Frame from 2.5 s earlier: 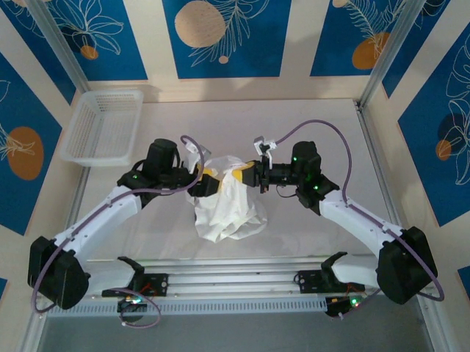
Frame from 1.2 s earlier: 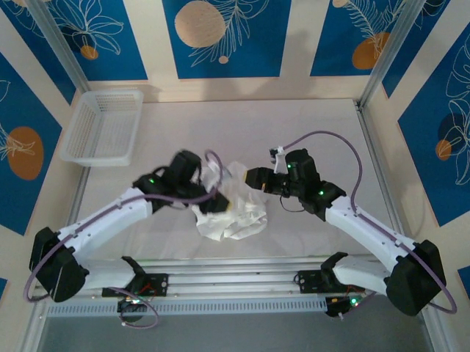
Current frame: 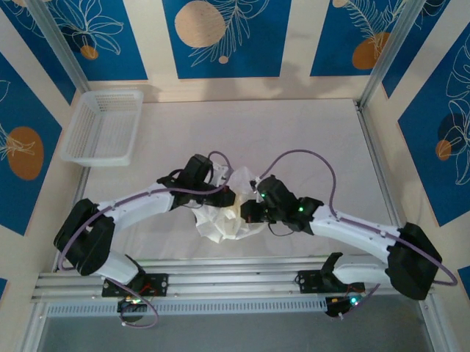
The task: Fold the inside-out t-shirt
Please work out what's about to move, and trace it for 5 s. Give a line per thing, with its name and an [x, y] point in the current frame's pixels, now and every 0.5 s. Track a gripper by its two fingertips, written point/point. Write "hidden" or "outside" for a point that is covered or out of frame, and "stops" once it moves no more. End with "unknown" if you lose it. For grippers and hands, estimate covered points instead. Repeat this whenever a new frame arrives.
robot's left gripper: [236, 200]/[236, 200] [237, 184]/[237, 184] [237, 184]/[237, 184] [233, 178]/[233, 178] [216, 160]/[222, 160] [222, 177]/[234, 185] [231, 165]/[231, 165] [239, 163]/[239, 163] [244, 169]/[244, 169] stops
robot's right gripper: [242, 210]/[242, 210] [261, 201]/[263, 200] [244, 199]/[257, 190] [233, 195]/[233, 195] [250, 169]/[250, 169] [248, 172]/[248, 172] [249, 172]/[250, 172] [270, 180]/[276, 180] [242, 174]/[251, 170] [242, 171]/[246, 168] [265, 179]/[265, 178]

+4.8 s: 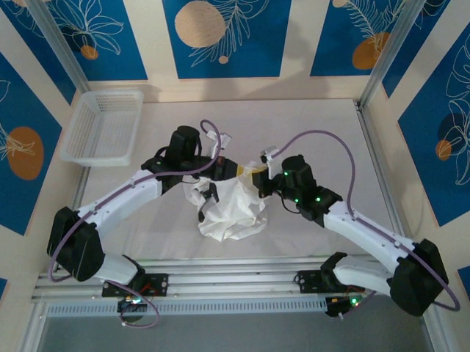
robot's left gripper: [243, 171]/[243, 171] [243, 173]/[243, 173] [254, 180]/[260, 184] [249, 182]/[249, 182] [248, 184]/[255, 190] [254, 186]/[256, 189] [254, 187]/[254, 187] [251, 185]/[251, 185] [252, 186]/[252, 186] [253, 185]/[253, 185] [248, 177]/[248, 177]
robot's right gripper: [253, 172]/[253, 172] [271, 191]/[271, 191] [254, 188]/[254, 188] [255, 187]/[256, 187] [256, 188]/[256, 188] [257, 189]/[257, 189] [260, 189]/[263, 188] [276, 195]/[276, 195] [260, 193]/[269, 192] [254, 199]/[257, 198] [262, 185]/[262, 185]

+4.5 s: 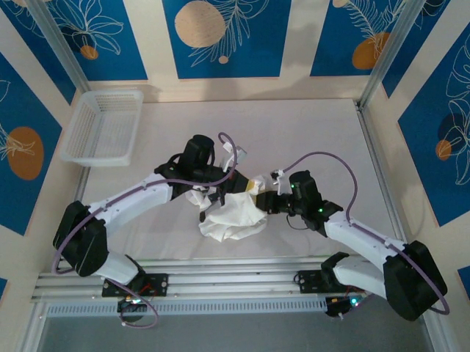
robot's left gripper: [253, 185]/[253, 185] [248, 177]/[248, 177] [247, 176]/[253, 186] [243, 174]/[255, 191] [252, 171]/[252, 171] [257, 174]/[257, 174] stops
robot's right gripper: [254, 199]/[257, 198] [262, 185]/[262, 185] [264, 193]/[264, 193] [263, 193]/[263, 193] [278, 197]/[278, 197] [267, 195]/[280, 195] [256, 185]/[272, 182] [254, 179]/[265, 176] [257, 188]/[275, 182] [273, 194]/[289, 191] [263, 188]/[280, 185]

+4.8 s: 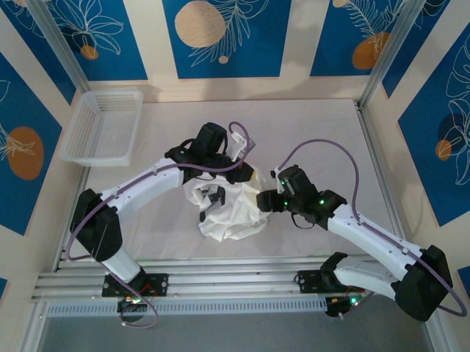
white t-shirt: [230, 201] [230, 201] [231, 201] [226, 198] [227, 200] [228, 202] [225, 195] [214, 198] [221, 199] [228, 201] [228, 200]
robot's left gripper: [255, 175]/[255, 175] [255, 175]/[255, 175] [253, 175]/[253, 175] [221, 169]/[221, 169] [178, 171]/[186, 169] [231, 181]/[251, 192] [203, 158]/[203, 158] [157, 183]/[172, 176] [215, 193]/[230, 199] [227, 174]/[227, 174] [227, 181]/[227, 181]
robot's right gripper: [261, 198]/[277, 194] [280, 190]/[290, 189] [278, 202]/[278, 202] [248, 188]/[248, 188] [242, 179]/[251, 181] [268, 201]/[282, 209] [256, 206]/[263, 210] [257, 196]/[257, 196] [260, 200]/[261, 200] [276, 205]/[286, 206] [241, 183]/[253, 173]

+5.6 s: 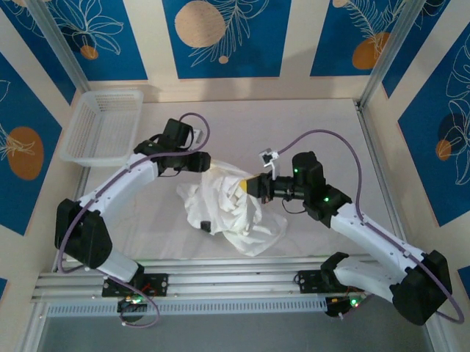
white t-shirt: [230, 208] [237, 212] stops
robot's left gripper: [194, 161]/[207, 163] [215, 180]/[228, 182] [236, 178]/[237, 178] [235, 170]/[235, 170] [234, 171]/[234, 171] [217, 168]/[225, 169] [228, 172]/[239, 182] [231, 169]/[239, 173] [233, 163]/[233, 163] [240, 167]/[240, 167] [241, 168]/[241, 168]
robot's right gripper: [241, 183]/[241, 183] [248, 174]/[248, 174] [268, 175]/[269, 175] [260, 179]/[272, 177] [242, 176]/[246, 172] [248, 172]/[248, 172] [246, 171]/[246, 171] [247, 171]/[247, 171] [253, 176]/[255, 176] [259, 184]/[266, 180] [238, 179]/[249, 168]

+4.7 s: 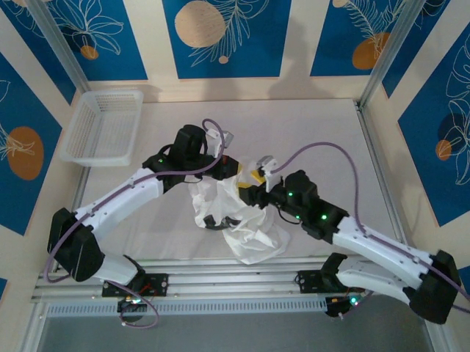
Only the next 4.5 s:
robot's left gripper: [241, 168]/[241, 168] [241, 168]/[241, 168] [241, 168]/[241, 168] [241, 168]/[241, 168] [241, 168]/[241, 168] [241, 168]/[241, 168] [241, 169]/[241, 169] [242, 173]/[242, 173] [242, 172]/[242, 172] [215, 165]/[225, 166]
robot's right gripper: [240, 183]/[252, 173] [243, 175]/[251, 168] [235, 176]/[249, 167] [248, 176]/[256, 173] [271, 194]/[278, 193] [248, 181]/[265, 172] [272, 175]/[280, 175] [274, 201]/[277, 201] [262, 188]/[264, 188] [258, 181]/[258, 181]

